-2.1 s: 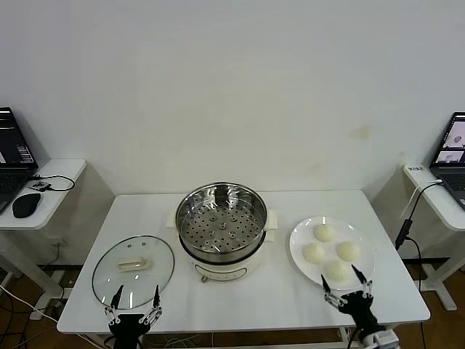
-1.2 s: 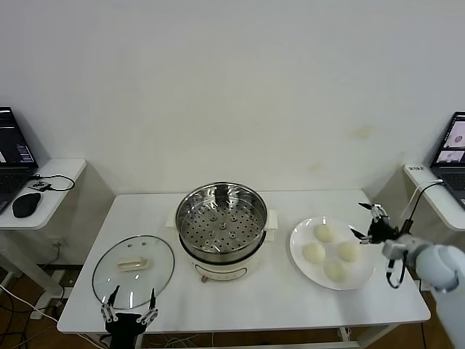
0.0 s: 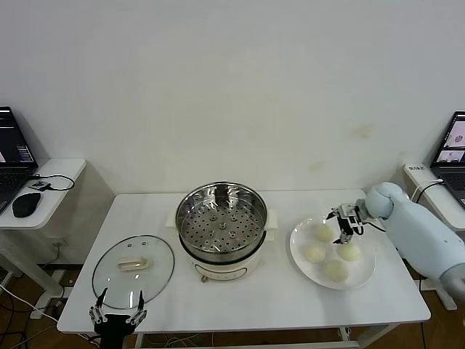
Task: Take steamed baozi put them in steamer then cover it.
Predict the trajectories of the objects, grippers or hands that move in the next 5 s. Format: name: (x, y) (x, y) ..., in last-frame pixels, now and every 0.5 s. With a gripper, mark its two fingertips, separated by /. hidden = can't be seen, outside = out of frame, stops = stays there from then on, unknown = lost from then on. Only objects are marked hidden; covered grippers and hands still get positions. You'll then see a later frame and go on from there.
white baozi: (325, 233) (325, 233) (325, 232) (324, 220) (315, 192) (260, 181) (231, 187) (221, 202) stops
robot's left gripper: (106, 288)/(140, 290) (105, 286)/(140, 288) (105, 285)/(140, 287) (107, 283)/(142, 286) (108, 280)/(143, 283) (103, 277)/(139, 279) (99, 275)/(135, 276) (98, 276)/(134, 277) (96, 275)/(133, 276) (100, 269)/(137, 271) (102, 269)/(139, 272)
robot's right gripper: (327, 223)/(333, 245) (324, 223)/(328, 243) (324, 226)/(328, 241) (328, 209)/(332, 225) (295, 171)/(301, 188) (235, 170)/(246, 185) (215, 193)/(231, 204) (211, 200)/(230, 208) (214, 187)/(236, 201) (262, 176)/(276, 200) (316, 214)/(325, 241)

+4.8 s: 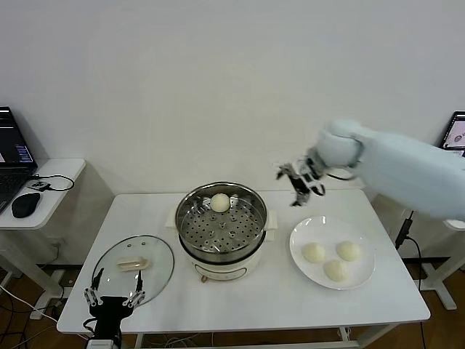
white baozi: (314, 253) (314, 253) (314, 253) (314, 253) (314, 248) (315, 236) (296, 224) (247, 213) (206, 208) (198, 221) (198, 222)
robot's left gripper: (102, 268)/(139, 271) (101, 272)/(137, 275) (97, 277)/(134, 279) (99, 277)/(135, 279) (99, 277)/(135, 278) (100, 273)/(136, 275) (103, 269)/(139, 271) (94, 269)/(132, 271) (90, 269)/(127, 270) (89, 268)/(127, 269) (91, 265)/(129, 266)
robot's right gripper: (300, 196)/(309, 222) (328, 233)/(336, 260) (319, 241)/(327, 266) (313, 243)/(320, 266) (313, 245)/(318, 263) (317, 234)/(321, 251) (293, 191)/(296, 209) (228, 186)/(231, 205) (201, 208)/(202, 225) (202, 209)/(203, 233) (238, 191)/(245, 216)

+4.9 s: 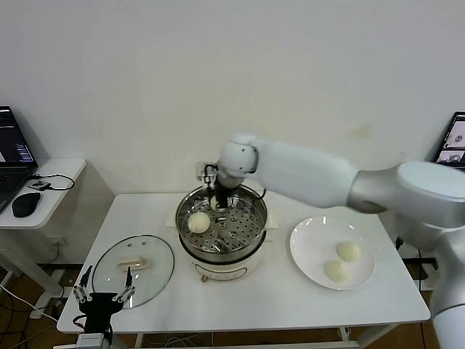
white baozi: (336, 270) (336, 270) (336, 270) (336, 270) (336, 270) (336, 264) (336, 241) (303, 192) (238, 195) (229, 218) (222, 237)
robot's left gripper: (91, 265)/(128, 266) (97, 267)/(134, 269) (102, 272)/(138, 275) (98, 276)/(134, 278) (98, 275)/(134, 278) (97, 276)/(132, 278) (97, 273)/(133, 275) (95, 273)/(132, 274) (89, 273)/(126, 274) stops
robot's right gripper: (226, 193)/(231, 218) (296, 206)/(305, 233) (334, 243)/(344, 270) (341, 257)/(351, 283) (335, 259)/(342, 284) (335, 262)/(341, 279) (332, 228)/(336, 246) (284, 180)/(289, 199) (224, 199)/(235, 215) (210, 228)/(226, 240) (212, 233)/(235, 246)

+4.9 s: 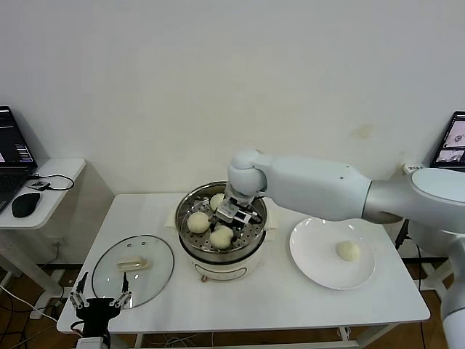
white baozi: (349, 251) (349, 251) (349, 251) (349, 251) (349, 251) (349, 251) (349, 251) (349, 247) (351, 236) (304, 217) (257, 198)
robot's left gripper: (87, 272)/(124, 272) (87, 267)/(125, 268) (96, 262)/(132, 264) (101, 267)/(137, 270) (98, 270)/(134, 273) (96, 271)/(133, 273) (96, 272)/(132, 274) (96, 271)/(132, 273) (96, 268)/(133, 270) (96, 265)/(133, 267) (93, 266)/(129, 267)
robot's right gripper: (213, 235)/(233, 247) (223, 203)/(244, 223) (296, 197)/(307, 223) (352, 228)/(359, 255) (362, 240)/(368, 266) (351, 238)/(356, 263) (351, 242)/(355, 262) (352, 244)/(355, 261) (349, 225)/(352, 241) (303, 184)/(305, 202) (253, 187)/(254, 205)

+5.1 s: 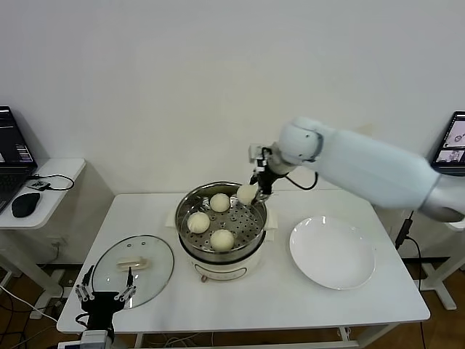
white baozi: (248, 194) (241, 212) (240, 216) stops
glass lid with cream handle: (133, 272) (133, 272) (133, 272) (133, 272) (133, 272) (133, 272) (133, 272) (133, 272) (133, 272) (129, 268) (120, 259)
robot's left gripper: (93, 265)/(129, 267) (92, 266)/(128, 267) (92, 266)/(128, 267) (93, 265)/(129, 266) (99, 266)/(135, 267) (99, 262)/(132, 268) (113, 254)/(131, 272) (117, 251)/(128, 270) (121, 242)/(129, 260) (125, 236)/(132, 254) (129, 241)/(132, 249)
robot's right gripper: (249, 191)/(250, 208) (244, 208)/(244, 224) (246, 205)/(246, 228) (247, 184)/(241, 209) (265, 172)/(247, 193) (340, 185)/(311, 193) (404, 234)/(371, 232) (423, 256)/(388, 251) (426, 267)/(392, 261) (425, 272)/(390, 266) (423, 273)/(389, 267)

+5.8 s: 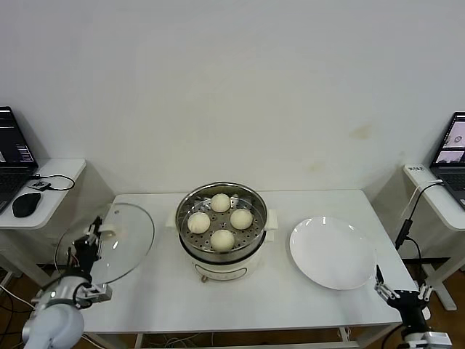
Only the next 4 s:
glass lid with cream handle: (105, 244) (136, 220) (183, 212) (208, 214) (215, 215) (221, 216) stops
robot's left gripper: (100, 218)/(101, 220) (125, 191)/(127, 193) (179, 181)/(180, 183) (212, 183)/(213, 185) (221, 187)/(221, 189) (222, 188)/(222, 190) (221, 190)/(221, 192) (215, 183)/(218, 197) (195, 189)/(208, 211)
robot's right gripper: (416, 268)/(381, 265) (395, 269)/(361, 268) (383, 267)/(350, 269) (378, 269)/(345, 271) (377, 272)/(344, 275) (374, 274)/(342, 277) stops

